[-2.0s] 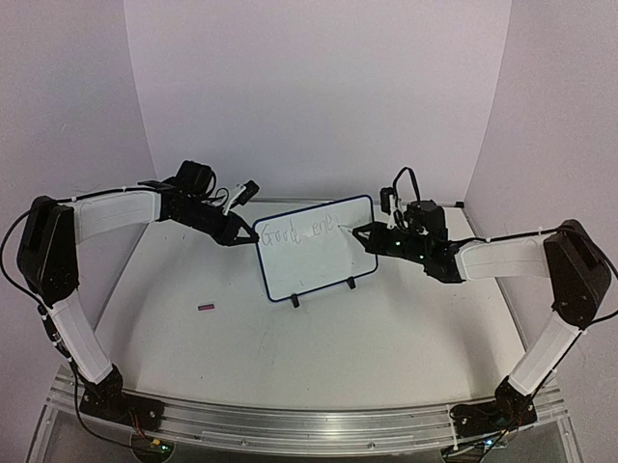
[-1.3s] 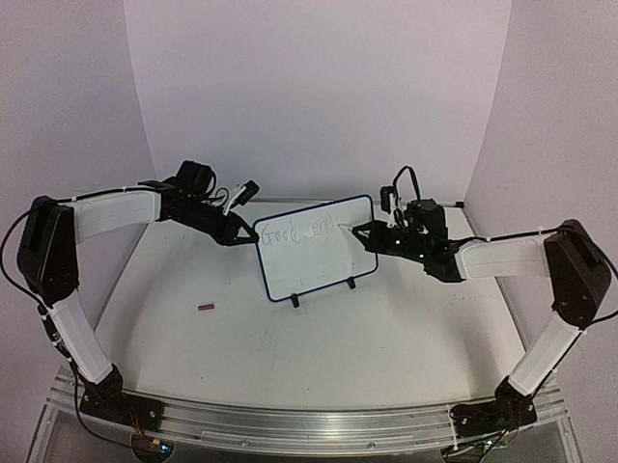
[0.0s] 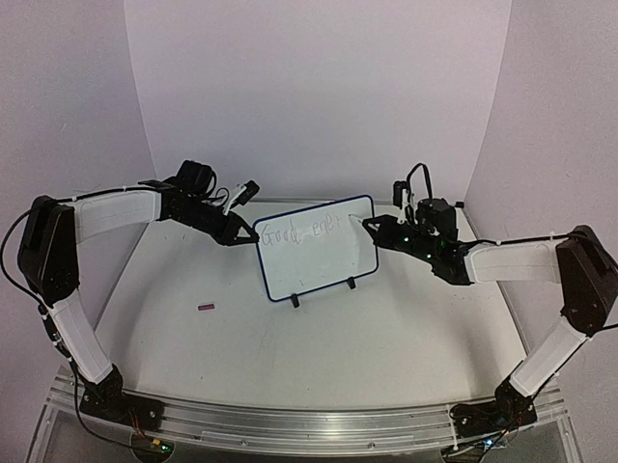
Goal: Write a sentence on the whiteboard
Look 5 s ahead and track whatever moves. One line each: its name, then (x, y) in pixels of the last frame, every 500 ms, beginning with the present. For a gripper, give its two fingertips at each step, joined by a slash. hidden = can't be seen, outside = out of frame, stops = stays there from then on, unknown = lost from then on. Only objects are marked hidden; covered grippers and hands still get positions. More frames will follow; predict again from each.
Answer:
white marker: (364, 223) (363, 227) (359, 226) (359, 228) (360, 229) (361, 229) (361, 227) (364, 229) (363, 235) (360, 241) (366, 217)
right gripper: (362, 225)/(364, 220) (361, 229)/(363, 224) (357, 228)/(359, 223) (357, 230)/(359, 225) (358, 230)/(360, 226) (359, 230)/(361, 225) (360, 228)/(361, 224) (362, 230)/(364, 226) (361, 236)/(363, 232) (358, 243)/(360, 239) (365, 219)/(367, 214)

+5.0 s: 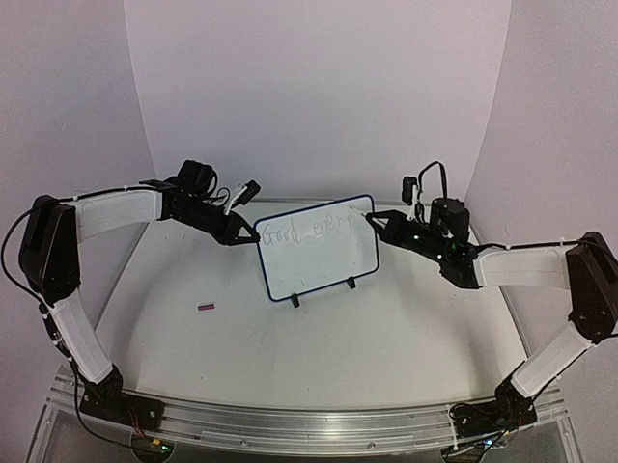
white marker: (366, 216) (368, 220) (367, 219) (369, 224) (371, 228) (372, 222) (374, 229) (375, 222) (375, 215) (372, 213) (347, 241)
right gripper: (365, 218)/(367, 213) (366, 222)/(368, 218) (365, 221)/(367, 216) (368, 226)/(370, 221) (369, 230)/(371, 225) (370, 224)/(372, 219) (372, 230)/(374, 226) (373, 224)/(375, 220) (373, 217)/(375, 213) (372, 215)/(374, 210) (347, 244)/(348, 239)

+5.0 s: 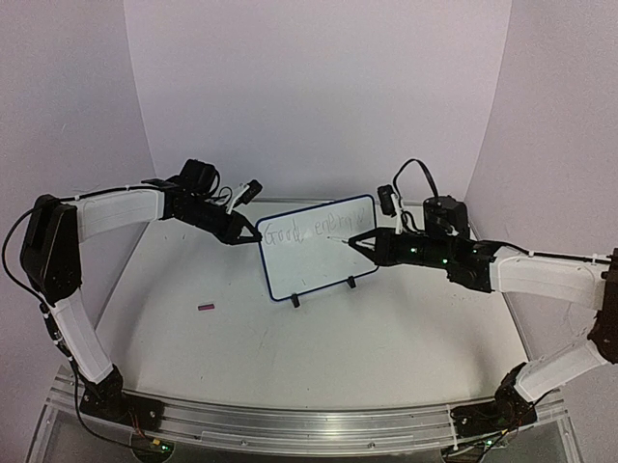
white marker: (348, 241) (315, 270) (301, 267) (298, 261) (298, 263) (303, 279) (303, 279) (301, 271) (300, 273) (302, 274) (306, 273)
right gripper: (348, 244)/(349, 238) (314, 272)/(314, 267) (299, 270)/(300, 265) (297, 263)/(297, 258) (297, 263)/(298, 259) (301, 281)/(302, 277) (301, 281)/(302, 277) (299, 273)/(300, 268) (298, 275)/(299, 270) (300, 276)/(301, 271) (305, 275)/(306, 270)

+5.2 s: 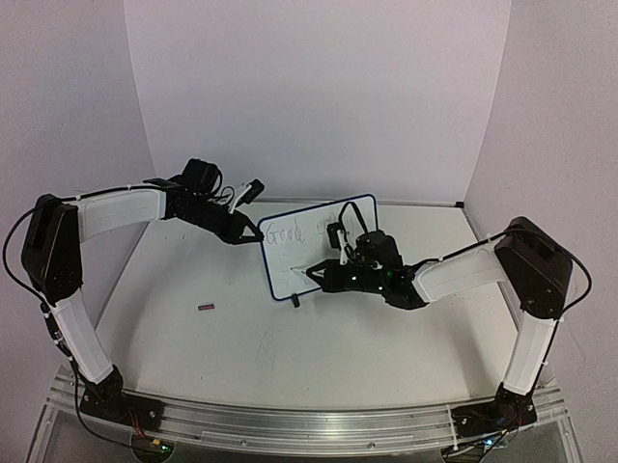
white marker: (308, 272) (309, 252) (307, 257) (308, 267) (312, 281) (317, 280) (320, 272) (321, 267) stops
right gripper: (306, 274)/(307, 269) (307, 254)/(308, 249) (306, 258)/(307, 254) (306, 268)/(307, 265) (310, 282)/(311, 278) (315, 281)/(316, 276) (318, 274)/(319, 269) (319, 269)/(320, 264) stops

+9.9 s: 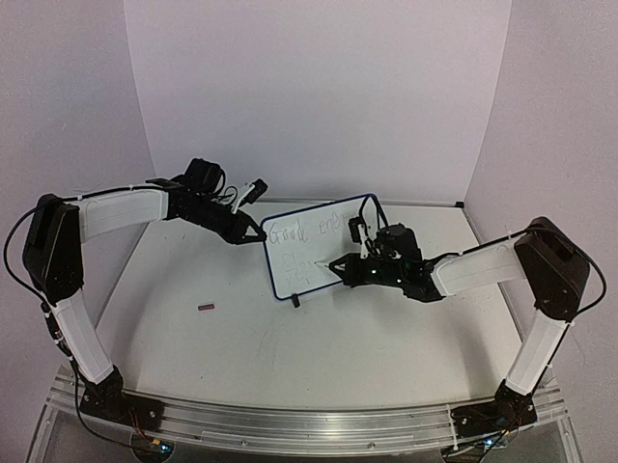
white marker: (330, 266) (331, 267) (332, 268) (333, 268) (337, 264) (342, 255) (348, 253) (348, 256) (345, 260) stops
right gripper: (328, 268)/(329, 263) (328, 269)/(329, 264) (329, 270)/(330, 265) (330, 269)/(331, 265) (335, 266)/(336, 261) (341, 257)/(341, 253) (347, 255)/(348, 250) (346, 258)/(347, 253) (344, 262)/(345, 257) stops

